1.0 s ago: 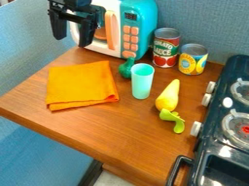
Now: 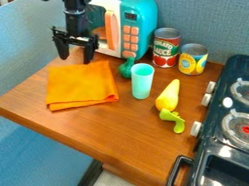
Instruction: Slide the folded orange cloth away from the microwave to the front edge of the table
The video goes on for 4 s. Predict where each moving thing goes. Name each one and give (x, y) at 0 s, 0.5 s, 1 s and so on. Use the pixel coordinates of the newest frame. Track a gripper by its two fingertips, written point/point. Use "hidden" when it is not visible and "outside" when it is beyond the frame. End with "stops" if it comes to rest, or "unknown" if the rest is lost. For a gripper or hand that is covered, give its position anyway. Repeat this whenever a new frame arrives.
folded orange cloth: (81, 85) (81, 85) (81, 85) (81, 86) (84, 92) (89, 103) (97, 112) (104, 119) (104, 119)
mint green cup: (142, 81) (142, 81) (142, 81) (142, 81) (142, 81) (142, 81) (149, 83) (155, 84) (155, 84)
black robot gripper: (64, 59)/(87, 63) (63, 62)/(87, 65) (62, 67)/(86, 70) (65, 80)/(88, 84) (69, 86)/(91, 90) (76, 94)/(98, 102) (85, 100)/(106, 111) (91, 101)/(113, 115) (91, 85)/(113, 95)

